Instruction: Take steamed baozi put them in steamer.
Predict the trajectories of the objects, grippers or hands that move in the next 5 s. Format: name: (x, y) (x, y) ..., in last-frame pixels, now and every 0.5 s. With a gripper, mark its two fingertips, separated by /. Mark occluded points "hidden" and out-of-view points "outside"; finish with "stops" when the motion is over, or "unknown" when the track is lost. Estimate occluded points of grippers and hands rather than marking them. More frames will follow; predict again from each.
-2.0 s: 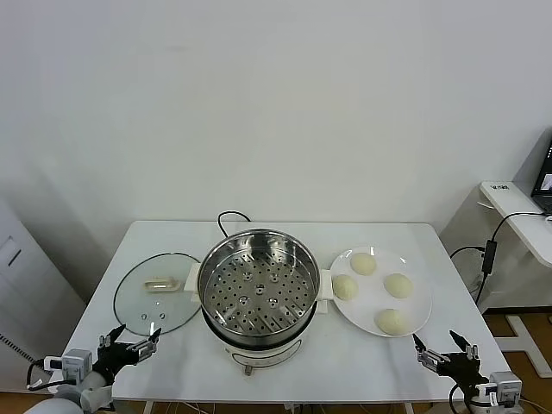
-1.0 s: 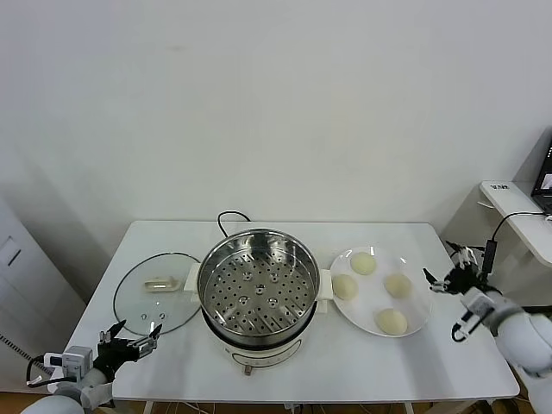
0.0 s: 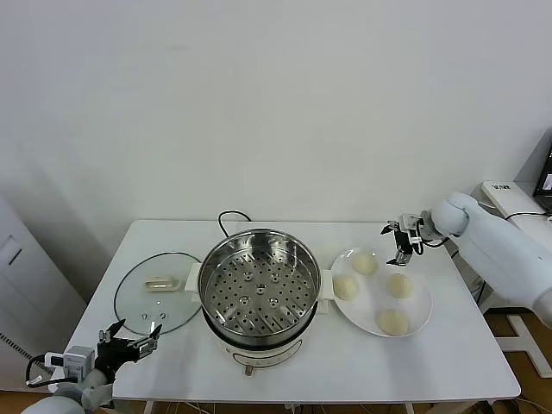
white steamed baozi: (363, 263) (363, 263) (363, 263) (362, 261) (361, 248) (341, 204) (278, 216) (268, 243) (265, 258) (263, 265) (263, 265)
robot's right gripper: (386, 238)/(391, 265) (375, 242)/(382, 269) (366, 249)/(372, 274) (366, 254)/(370, 270) (366, 229)/(372, 244) (320, 193)/(330, 208) (266, 218)/(284, 228) (260, 246)/(279, 251) (255, 260)/(274, 263) (249, 259)/(280, 264) (274, 220)/(306, 234)

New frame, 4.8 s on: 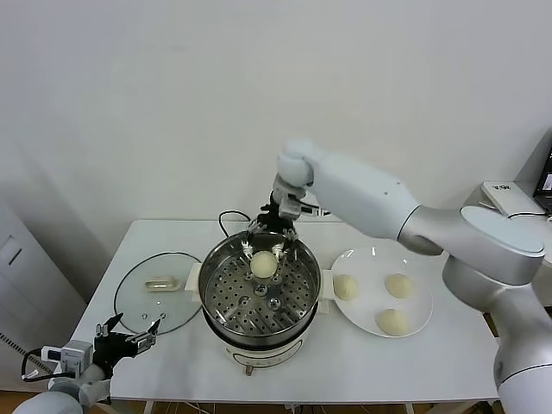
white steamed baozi: (345, 287) (345, 287) (345, 287) (345, 287) (345, 287) (344, 287) (352, 257) (325, 227) (268, 235) (239, 260) (232, 277)
robot's right gripper: (255, 236)/(287, 246) (318, 212)/(344, 234) (344, 234)/(360, 259) (344, 261)/(357, 287) (344, 276)/(356, 300) (347, 280)/(354, 296) (356, 244)/(363, 260) (322, 214)/(327, 231) (264, 231)/(266, 250) (242, 258)/(242, 277) (238, 275)/(237, 294)

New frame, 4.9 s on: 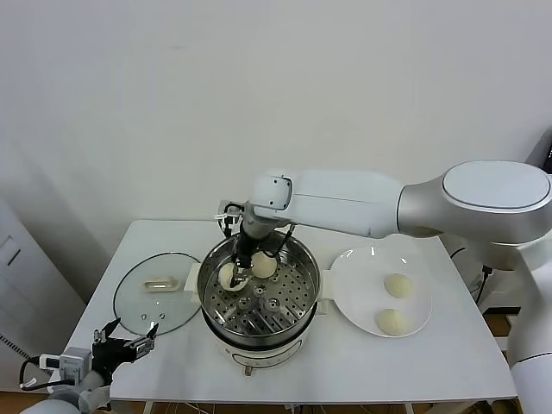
white steamed baozi: (392, 322) (392, 322) (392, 322) (392, 322) (392, 322) (392, 322) (392, 322) (394, 317) (361, 272) (303, 229) (256, 273)
robot's right gripper: (239, 273)/(238, 292) (238, 265)/(237, 295) (292, 235)/(295, 265) (360, 244)/(368, 274) (385, 273)/(397, 302) (388, 298)/(402, 327) (392, 311)/(403, 333) (397, 313)/(404, 328) (366, 241)/(374, 255) (290, 223)/(303, 236) (244, 274)/(262, 283)

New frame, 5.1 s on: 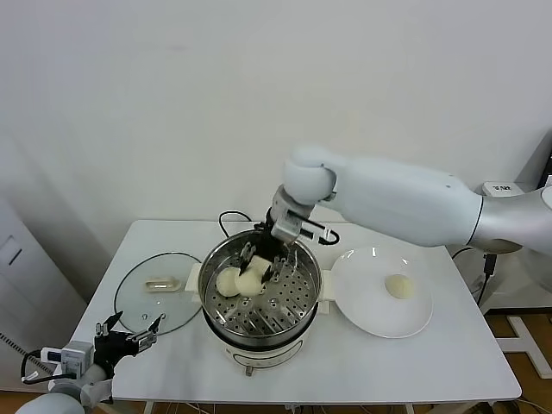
white steamed baozi: (248, 283) (251, 311) (251, 314) (252, 317) stops
white steamed baozi: (398, 285) (398, 285) (398, 285) (398, 285) (398, 285) (398, 285) (398, 285) (398, 285) (399, 283) (395, 264) (362, 238)
robot's right gripper: (243, 282)/(262, 291) (245, 310)/(264, 315) (241, 315)/(269, 321) (260, 238)/(290, 258) (365, 204)/(383, 232) (403, 237)/(417, 265) (405, 259)/(418, 286) (403, 272)/(414, 297) (405, 280)/(411, 294) (402, 254)/(408, 268) (367, 224)/(371, 240)

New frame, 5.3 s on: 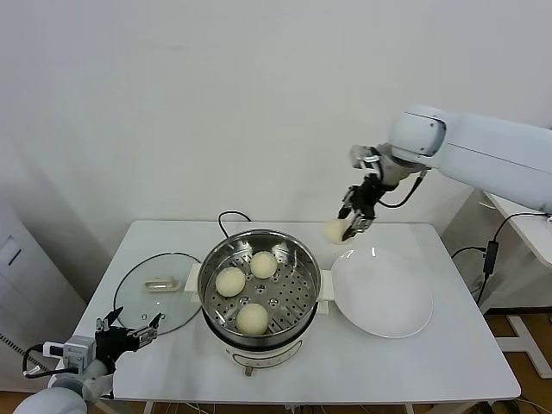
white steamed baozi: (338, 231) (304, 249) (291, 269) (288, 283) (287, 291) stops
robot's left gripper: (125, 306)/(161, 311) (125, 306)/(162, 311) (123, 307)/(160, 312) (122, 308)/(158, 312) (120, 309)/(157, 313) (118, 304)/(155, 307) (119, 289)/(156, 291) (118, 272)/(155, 276) (104, 267)/(140, 280) (112, 265)/(134, 288) (144, 270)/(150, 292)
robot's right gripper: (344, 226)/(347, 242) (314, 244)/(316, 260) (300, 262)/(303, 279) (295, 279)/(299, 296) (292, 270)/(297, 303) (299, 223)/(293, 253) (334, 172)/(313, 194) (399, 191)/(368, 201) (426, 243)/(393, 246) (430, 262)/(397, 264) (428, 266)/(395, 268)

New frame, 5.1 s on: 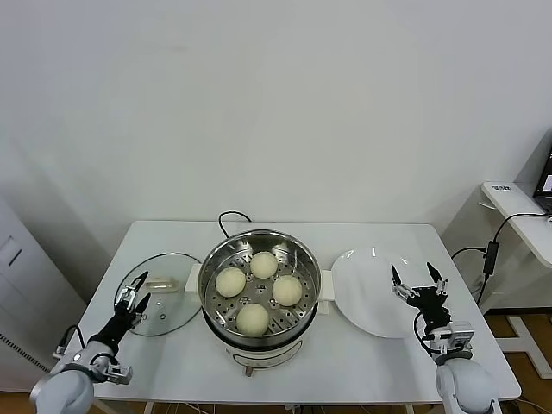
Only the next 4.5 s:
glass lid with cream handle: (160, 293) (160, 293) (160, 293) (160, 292) (145, 279) (128, 263) (142, 247) (167, 239) (201, 256) (234, 265)
robot's left gripper: (148, 270)/(151, 292) (152, 266)/(154, 287) (158, 262)/(158, 283) (164, 259)/(165, 273) (158, 260)/(158, 263) (132, 239)/(133, 240) (127, 210)/(128, 212) (167, 205)/(167, 207) (200, 222)/(200, 224) (232, 231)/(232, 233)
robot's right gripper: (426, 267)/(392, 269) (420, 269)/(387, 271) (415, 268)/(383, 271) (414, 268)/(381, 272) (410, 268)/(378, 272) (412, 270)/(379, 273) (417, 270)/(385, 273) stops

